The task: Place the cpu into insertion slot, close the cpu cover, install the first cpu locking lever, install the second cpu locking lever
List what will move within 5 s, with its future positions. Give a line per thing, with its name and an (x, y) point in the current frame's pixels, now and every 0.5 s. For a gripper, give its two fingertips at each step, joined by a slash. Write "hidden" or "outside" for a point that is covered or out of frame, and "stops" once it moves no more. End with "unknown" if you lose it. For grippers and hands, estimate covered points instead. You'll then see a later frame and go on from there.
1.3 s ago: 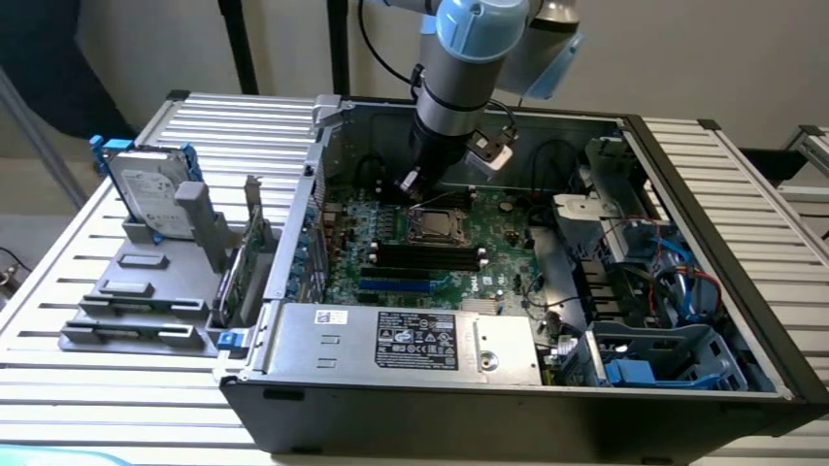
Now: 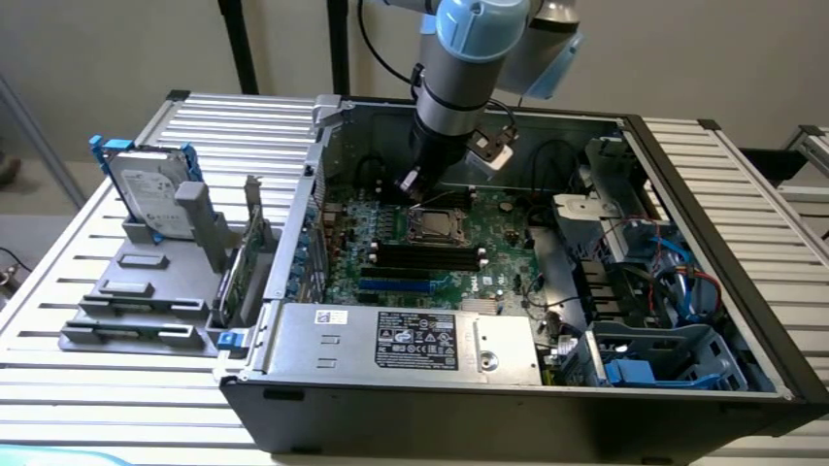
gripper: (418, 203)/(418, 203) (419, 204)/(419, 203) (420, 205)/(420, 205) (420, 205)/(421, 205) (421, 205)/(421, 205) (421, 206)/(421, 206) (423, 206)/(423, 206) (426, 207)/(426, 207) (429, 208)/(430, 207) (433, 208)/(433, 208) (436, 208)/(436, 208)

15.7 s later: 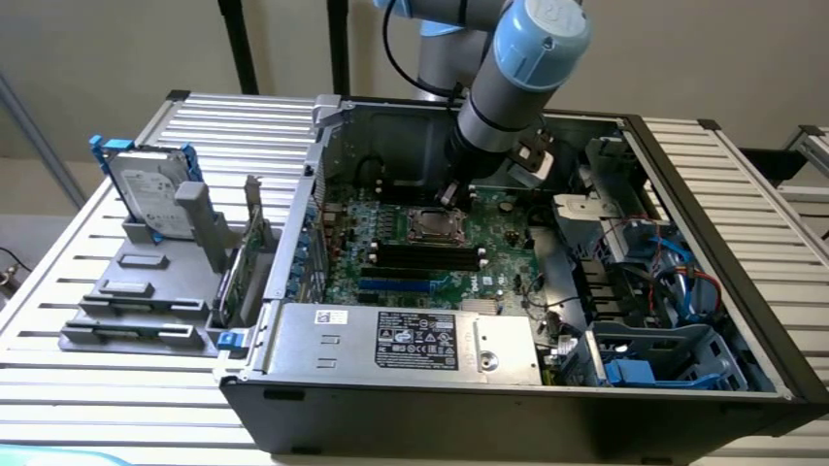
gripper: (444, 206)/(444, 206) (445, 206)/(445, 206) (444, 206)/(444, 206) (443, 205)/(443, 204) (441, 204)/(441, 204) (439, 205)/(439, 205) (436, 207)/(436, 207) (433, 209)/(434, 209) (429, 211)/(429, 211) (424, 214)/(425, 214) (420, 217)/(420, 217)

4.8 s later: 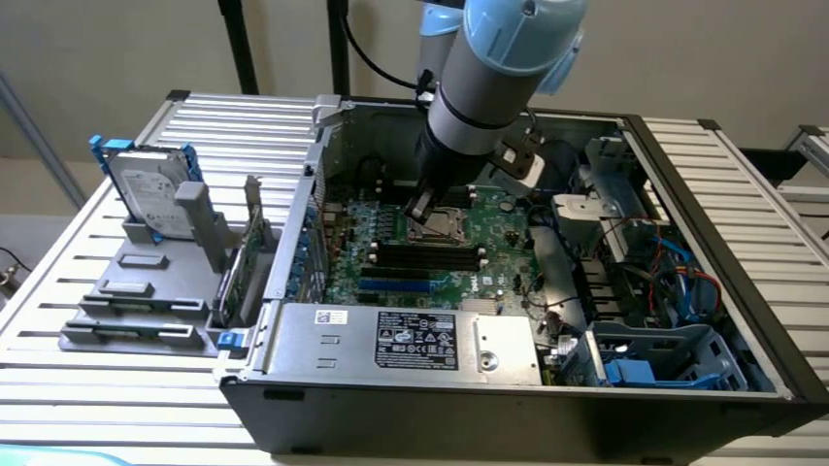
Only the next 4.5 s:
gripper: (422, 216)/(422, 215) (417, 219)/(417, 219) (414, 221)/(414, 220) (411, 223)/(411, 222) (411, 225)/(411, 224) (408, 229)/(408, 229) (405, 231)/(405, 231) (405, 234)/(405, 234) stops

